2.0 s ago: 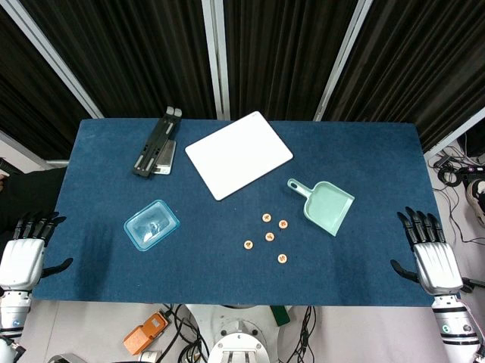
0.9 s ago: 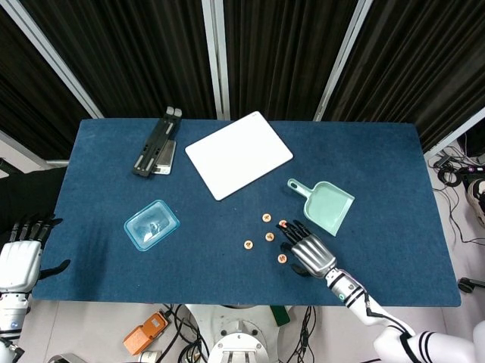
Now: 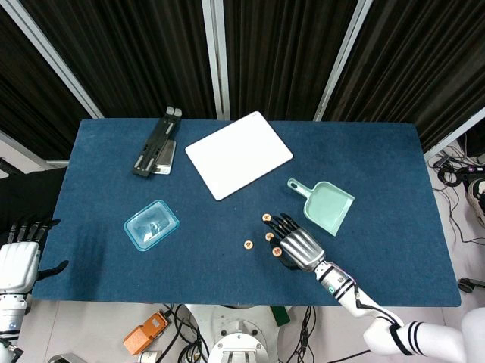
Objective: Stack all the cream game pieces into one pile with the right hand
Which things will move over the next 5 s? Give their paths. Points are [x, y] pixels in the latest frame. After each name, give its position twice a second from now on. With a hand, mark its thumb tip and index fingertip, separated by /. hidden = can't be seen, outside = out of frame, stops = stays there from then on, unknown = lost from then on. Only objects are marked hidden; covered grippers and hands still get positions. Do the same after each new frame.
cream round game piece: [277, 252] [253, 245] [250, 245] stops
cream round game piece: [270, 237] hidden hidden hidden [270, 237] [270, 237] [263, 239] [252, 244] [249, 246] stops
right robot hand: [280, 257]/[272, 242] [255, 251]/[248, 235] [253, 251]/[244, 235] [251, 251]/[242, 235] [268, 242]/[258, 228] [272, 242]/[264, 227] [265, 245]/[258, 230] [255, 250]/[246, 234] [253, 250]/[244, 234] [256, 245]/[247, 229] [283, 231]/[274, 214]

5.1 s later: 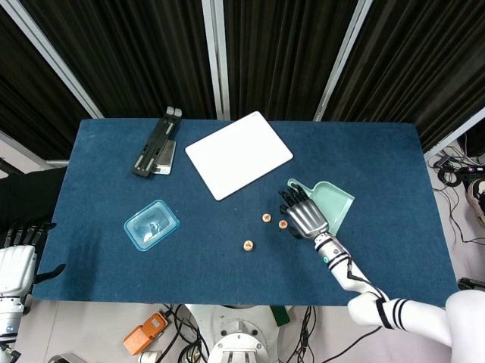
cream round game piece: [283, 224] [283, 224] [281, 224] [269, 227] [251, 244] stops
right robot hand: [289, 228]/[281, 211] [286, 230]/[278, 214] [281, 230]/[275, 215] [270, 234]/[262, 219] [253, 251]/[243, 237] [251, 251]/[241, 237] [249, 250]/[239, 237] [254, 245]/[242, 230] [269, 229]/[260, 212] [271, 224]/[263, 208] [268, 224]/[261, 209]

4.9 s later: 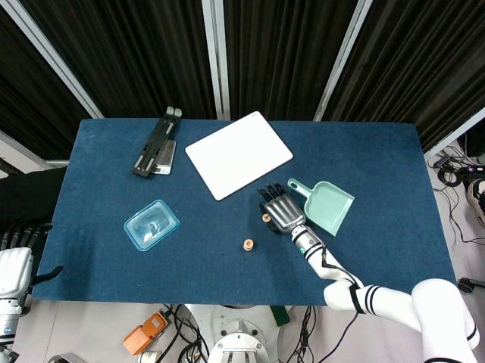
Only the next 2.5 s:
cream round game piece: [267, 218] [266, 219] [257, 239] [250, 244] stops
right robot hand: [268, 224]/[261, 209] [268, 225]/[261, 209] [260, 246]/[251, 229] [252, 250]/[241, 234] [250, 250]/[239, 233] [297, 232]/[285, 201]

